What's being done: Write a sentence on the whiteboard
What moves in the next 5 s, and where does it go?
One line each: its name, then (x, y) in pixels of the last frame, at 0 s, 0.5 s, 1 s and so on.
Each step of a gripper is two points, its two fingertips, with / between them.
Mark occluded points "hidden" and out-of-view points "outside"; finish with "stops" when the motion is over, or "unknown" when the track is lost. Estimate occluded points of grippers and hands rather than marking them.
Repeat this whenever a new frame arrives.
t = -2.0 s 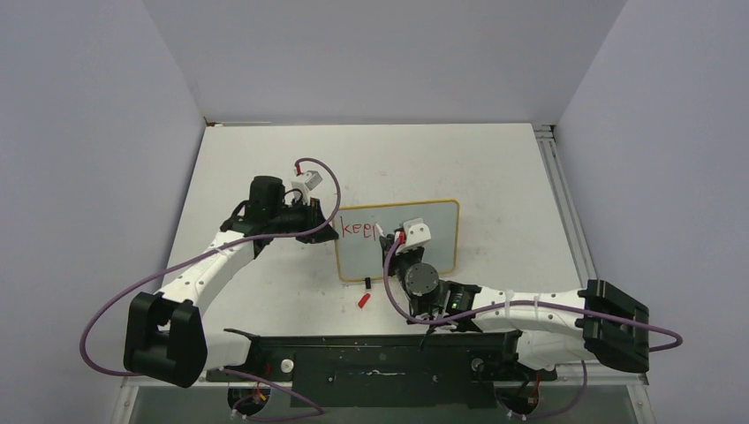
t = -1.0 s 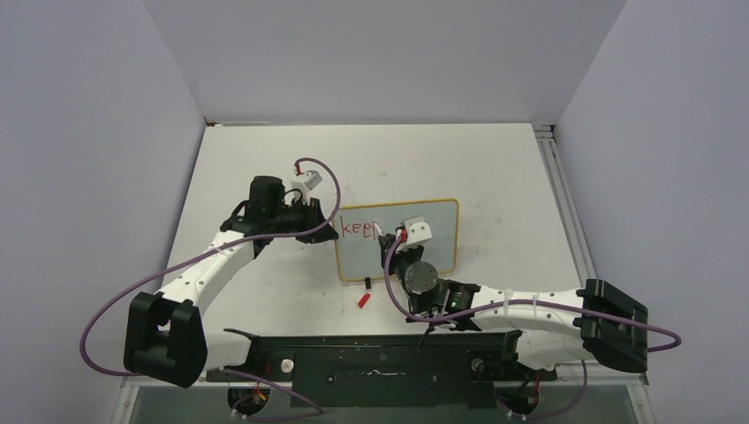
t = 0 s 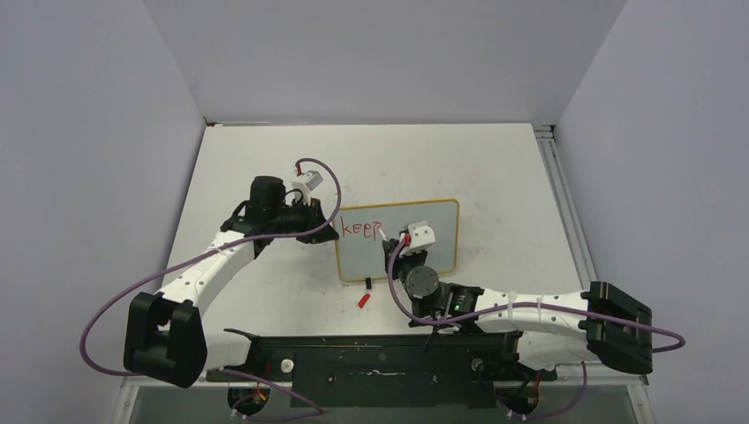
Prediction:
white marker with red tip: (385, 240) (383, 244) (386, 242) (393, 241) (402, 237) (399, 240) (398, 239) (399, 244) (399, 245) (400, 242) (401, 239)
robot's right gripper: (386, 240)/(392, 238) (382, 243)/(389, 241) (382, 244)/(389, 242) (394, 241)/(400, 239) (404, 237)/(410, 235) (399, 241)/(406, 239) (398, 239)/(404, 237) (399, 243)/(405, 241) (399, 245)/(406, 243) (400, 241)/(407, 239) (402, 239)/(408, 238)

